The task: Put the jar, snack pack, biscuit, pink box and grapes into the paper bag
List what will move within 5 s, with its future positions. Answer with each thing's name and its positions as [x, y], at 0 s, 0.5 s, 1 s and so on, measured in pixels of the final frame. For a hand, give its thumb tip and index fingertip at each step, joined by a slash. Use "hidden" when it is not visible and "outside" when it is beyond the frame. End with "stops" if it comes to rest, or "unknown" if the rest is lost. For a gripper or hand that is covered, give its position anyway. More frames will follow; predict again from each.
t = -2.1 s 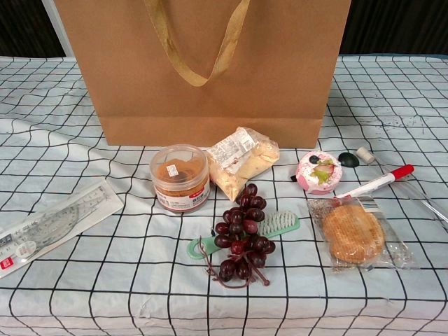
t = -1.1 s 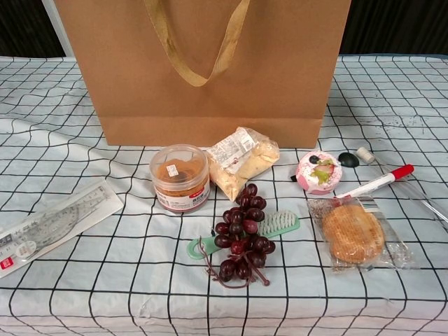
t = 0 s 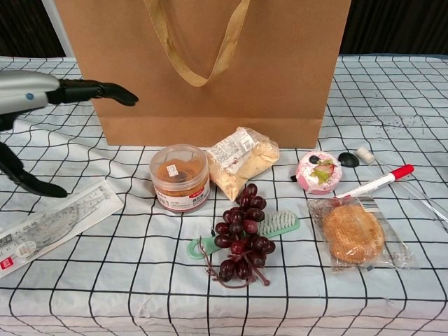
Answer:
clear plastic jar: [180, 178] [180, 178] [180, 178] [178, 177] [166, 100] hidden hidden hidden hidden hidden hidden
left robot hand: [66, 194]/[137, 100] [143, 195]/[202, 116] [165, 202]/[218, 140] [171, 198]/[212, 153] [159, 125]/[200, 66] outside outside outside outside outside [27, 72]/[53, 0]

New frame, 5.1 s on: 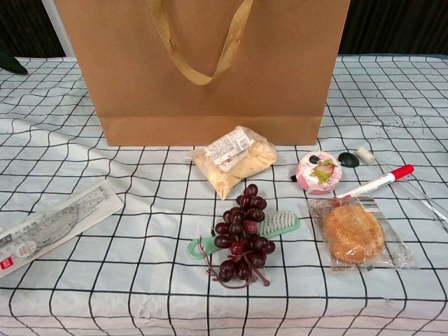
yellow snack pack: [233, 160] [233, 160] [233, 160] [233, 160] [235, 162] [233, 160] [224, 126] [213, 54] [206, 3] hidden hidden
left robot hand: [27, 72]/[53, 0] [111, 198]/[152, 109] [185, 178]/[230, 99] [207, 185]/[256, 116] [214, 189]/[261, 131] [211, 184]/[256, 137] [199, 155]/[251, 102] [190, 126]/[253, 60] outside outside outside

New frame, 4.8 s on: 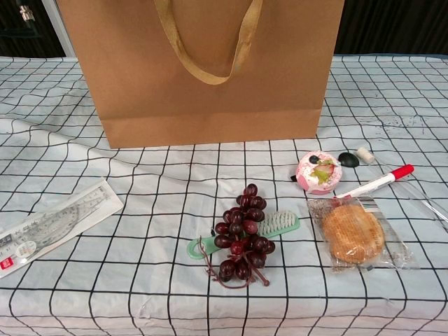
wrapped round biscuit: [356, 233] [356, 233] [356, 233] [356, 233] [356, 233] [356, 233] [356, 233] [356, 233] [356, 233] [357, 232] [365, 207]
right robot hand: outside outside outside outside outside [443, 241]/[370, 153] [406, 246]/[341, 163] [375, 259]/[317, 181] [367, 263]/[313, 191] [360, 258]/[314, 195] [363, 229]/[326, 170]

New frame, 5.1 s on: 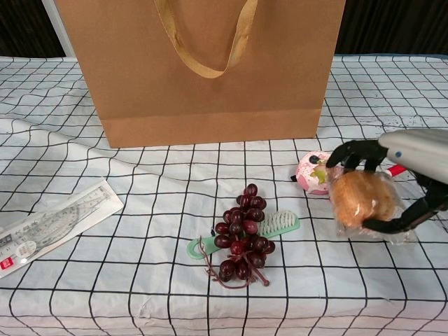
right robot hand: [363, 224]/[328, 165] outside outside outside outside outside outside outside [424, 169]/[379, 92] [348, 190]/[316, 126] [324, 190]/[303, 138]

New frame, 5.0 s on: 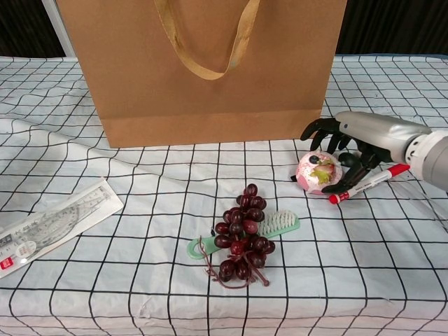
round pink box: [318, 172] [317, 171] [319, 139] hidden hidden hidden hidden hidden hidden hidden hidden
right robot hand: [323, 190]/[302, 139] [314, 189]/[297, 142] [313, 159]/[302, 117] outside outside outside outside outside outside [425, 166]/[358, 79] [367, 212]/[295, 129]

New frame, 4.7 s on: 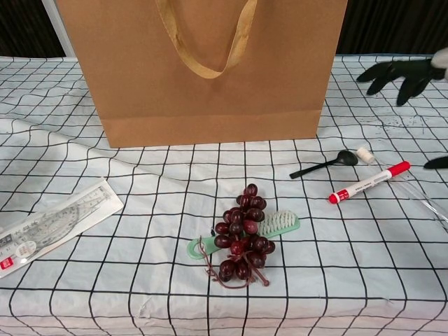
bunch of dark red grapes: [243, 237] [243, 237] [243, 237] [243, 237] [244, 238] [242, 235] [251, 225] [260, 200] [296, 115] [337, 29] hidden
green brush: [245, 234] [245, 234] [245, 234] [245, 234] [245, 234] [247, 235] [255, 236] stops
right robot hand: [425, 166]/[358, 79] [328, 242]/[253, 163] [281, 247]/[200, 178] [267, 253]/[183, 194] [266, 259]/[201, 217] [256, 260]/[216, 237] [265, 253]/[234, 240] [277, 228]/[242, 211] [311, 147]/[271, 129] [351, 60]/[307, 42] outside

